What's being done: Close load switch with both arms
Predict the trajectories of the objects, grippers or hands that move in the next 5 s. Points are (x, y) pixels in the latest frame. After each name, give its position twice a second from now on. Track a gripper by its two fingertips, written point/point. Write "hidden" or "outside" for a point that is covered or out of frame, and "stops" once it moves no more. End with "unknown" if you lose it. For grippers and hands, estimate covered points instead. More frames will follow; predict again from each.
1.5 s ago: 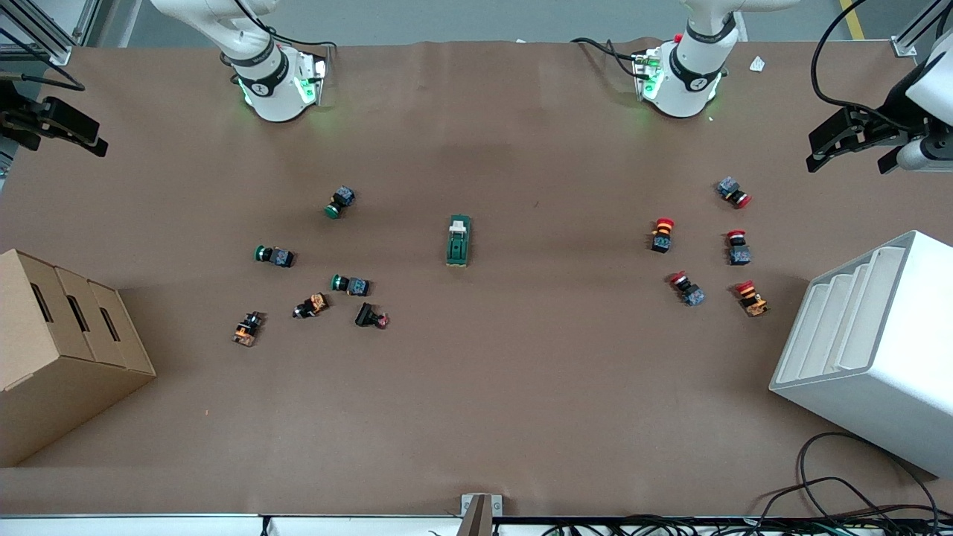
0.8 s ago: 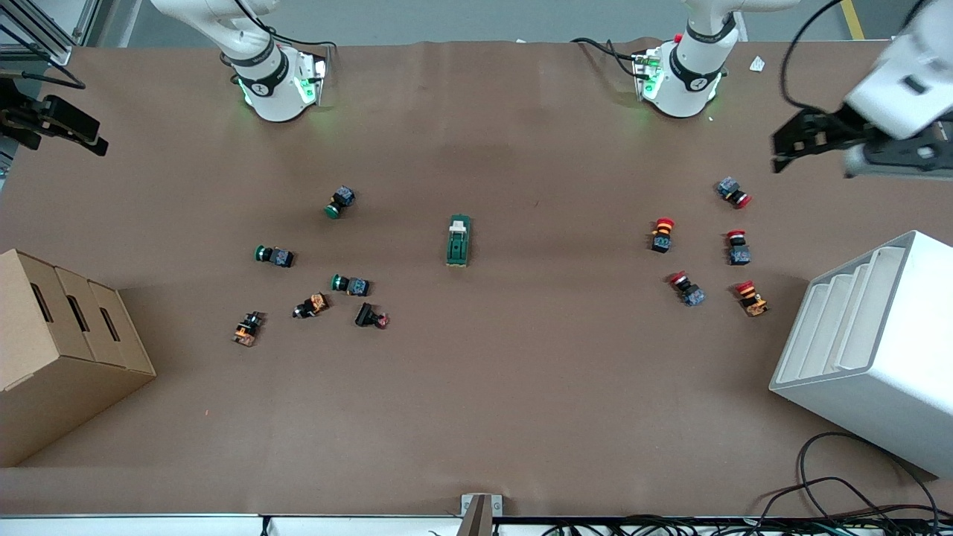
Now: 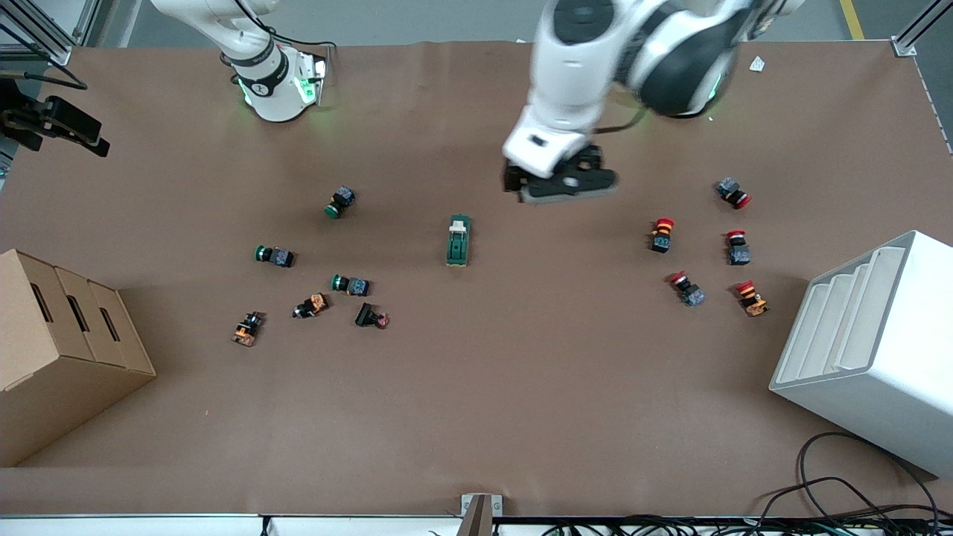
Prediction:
robot's left gripper: (522, 198)/(573, 192) (451, 191)/(492, 182) (442, 189)/(478, 182) (438, 200)/(473, 198) (442, 208)/(478, 210) (444, 217)/(479, 220) (444, 226)/(479, 230) stops
robot's right gripper: (43, 146)/(105, 151) (49, 151)/(111, 156) (72, 176)/(130, 181) (112, 189)/(164, 200) (176, 204)/(224, 222) (237, 213)/(281, 234) (319, 226)/(358, 250) (383, 228)/(416, 252) (429, 222)/(458, 243) (449, 224)/(476, 244) (456, 224)/(482, 246)

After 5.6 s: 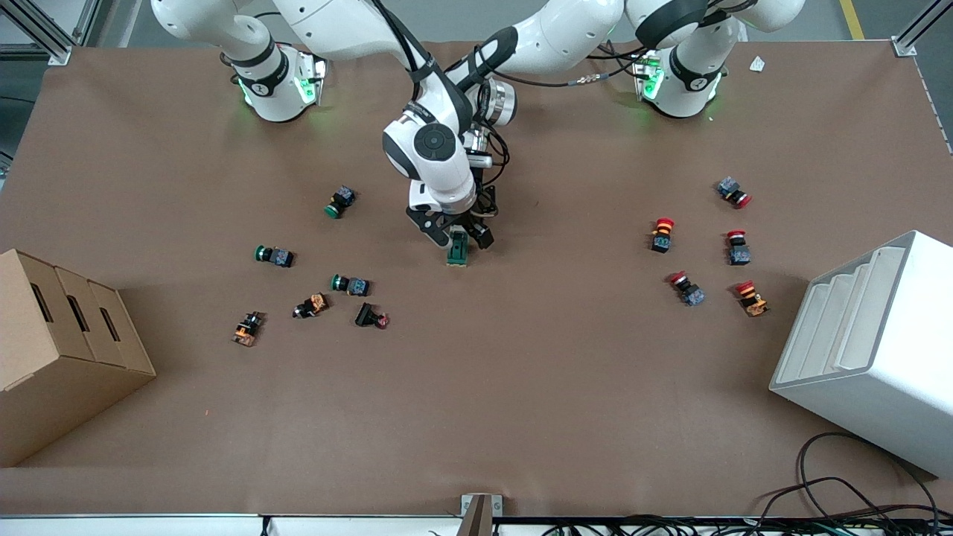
white load switch lever: (457, 229) (457, 232) (456, 251) (456, 258) hidden (456, 259) stops
robot's left gripper: (444, 226)/(480, 229) (444, 226)/(480, 229) (444, 226)/(480, 229) (444, 226)/(480, 229) (444, 226)/(480, 229) (445, 222)/(481, 223) (437, 210)/(474, 203) (447, 218)/(489, 204) (540, 251)/(592, 235) (623, 252)/(681, 237) (687, 217)/(751, 209)
robot's right gripper: (458, 223)/(483, 245) (458, 223)/(483, 247) (452, 247)/(478, 271) (454, 252)/(480, 276) (458, 262)/(484, 286) (421, 281)/(451, 305) (318, 289)/(357, 306) (198, 286)/(244, 290) (117, 253)/(170, 256) (75, 242)/(131, 247) (68, 242)/(125, 247)

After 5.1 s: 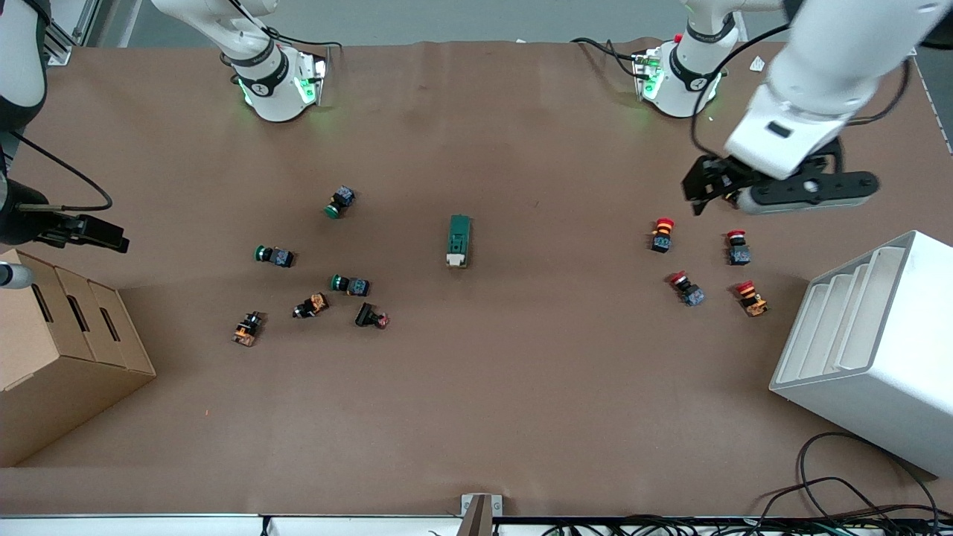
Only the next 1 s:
robot's left gripper: (699, 210)/(763, 205) (782, 173)/(848, 175) (805, 161)/(871, 162)

